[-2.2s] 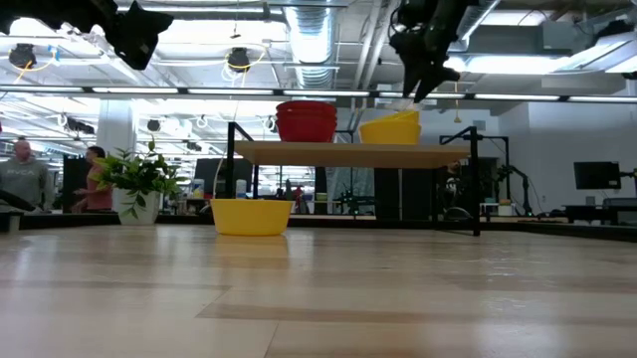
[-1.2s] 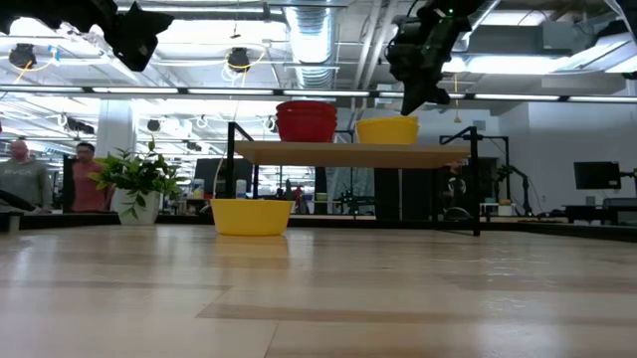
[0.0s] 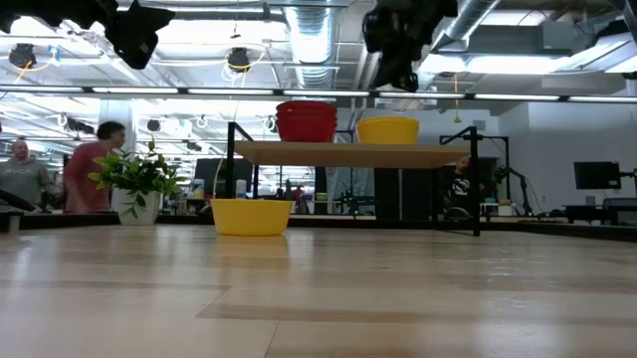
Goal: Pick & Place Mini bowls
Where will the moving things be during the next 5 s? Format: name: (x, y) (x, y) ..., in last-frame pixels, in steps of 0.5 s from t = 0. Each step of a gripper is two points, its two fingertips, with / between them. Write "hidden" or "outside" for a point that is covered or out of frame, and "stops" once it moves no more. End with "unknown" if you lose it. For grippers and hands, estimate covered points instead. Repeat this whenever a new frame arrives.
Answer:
yellow mini bowl: (252, 217) (252, 217) (252, 217) (252, 217) (252, 217) (252, 217) (252, 217) (252, 217) (252, 217) (252, 217) (249, 202)
robot's left gripper: (173, 14)/outside (175, 6)/outside outside (210, 5)/outside (244, 96)/(253, 57) (251, 134)/(266, 104) (230, 157)/(251, 130) (201, 181)/(226, 160) (204, 206)/(231, 188) (199, 224)/(225, 209) (211, 217)/(213, 216)
robot's right gripper: (375, 86)/(375, 86) (388, 56)/(388, 56) (425, 28)/(425, 28) (462, 17)/(462, 17) (488, 10)/(488, 10) (489, 11)/(489, 11) (486, 16)/(486, 16) stops

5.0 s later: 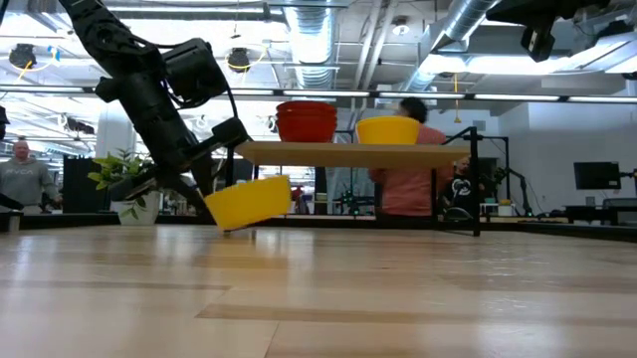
yellow mini bowl: (249, 202) (265, 123) (300, 24) (325, 9) (333, 16) (336, 16) (337, 15) (340, 14) (344, 15) (351, 19) (374, 36)
robot's left gripper: (211, 217)/(213, 216) (235, 154)/(235, 153) (279, 45)/(279, 45) (303, 15)/(303, 15) (316, 22)/(316, 22) (313, 24)/(313, 24) (316, 21)/(316, 21) (318, 17)/(318, 17) (319, 17)/(320, 16) (318, 11)/(329, 3) outside
robot's right gripper: (485, 18)/(485, 18) (481, 12)/(481, 12) outside outside outside outside outside (362, 4)/(369, 6) (370, 7)/(370, 7) (369, 10)/(369, 10) (390, 32)/(390, 32)

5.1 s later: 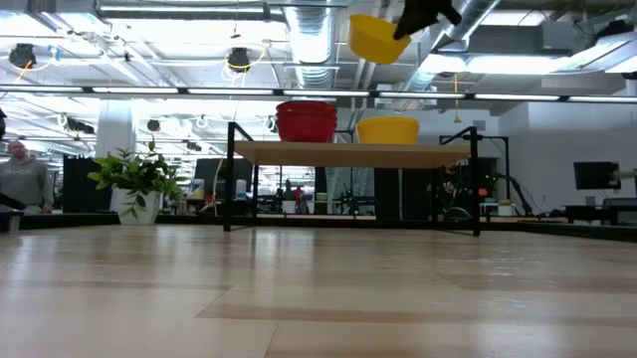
yellow mini bowl: (378, 40) (397, 45) (390, 65) (390, 79) (389, 93) (387, 104) (387, 115) (387, 124) stops
robot's left gripper: outside outside outside (221, 16)/outside (221, 25)/(214, 0) stops
robot's right gripper: (394, 39)/(394, 39) (412, 55)/(412, 55) (404, 75)/(404, 75) (402, 88)/(402, 88) (401, 104)/(401, 104) (399, 113)/(399, 113) (400, 121)/(400, 121) (398, 121)/(401, 123) (394, 100)/(399, 104) (420, 28)/(422, 33) outside

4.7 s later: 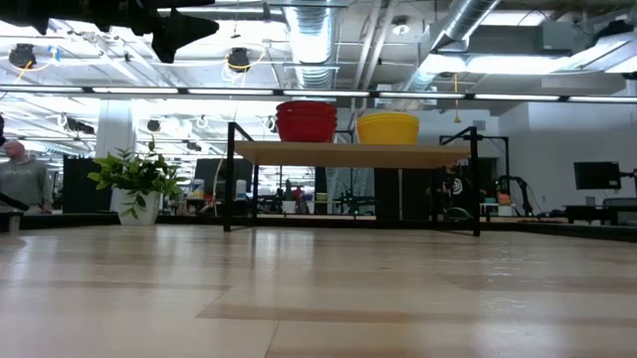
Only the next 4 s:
robot's left gripper: (221, 26)/outside (221, 26)/outside (221, 26)/outside (221, 26)/outside (207, 44)/(199, 18) (181, 50)/(169, 25) (177, 61)/(165, 38) stops
robot's right gripper: outside/(436, 1) outside outside/(445, 3) outside/(487, 2) (531, 11)/(525, 25) (516, 34)/(510, 46) (501, 72)/(496, 82) (494, 88)/(489, 97) (495, 91)/(489, 100)

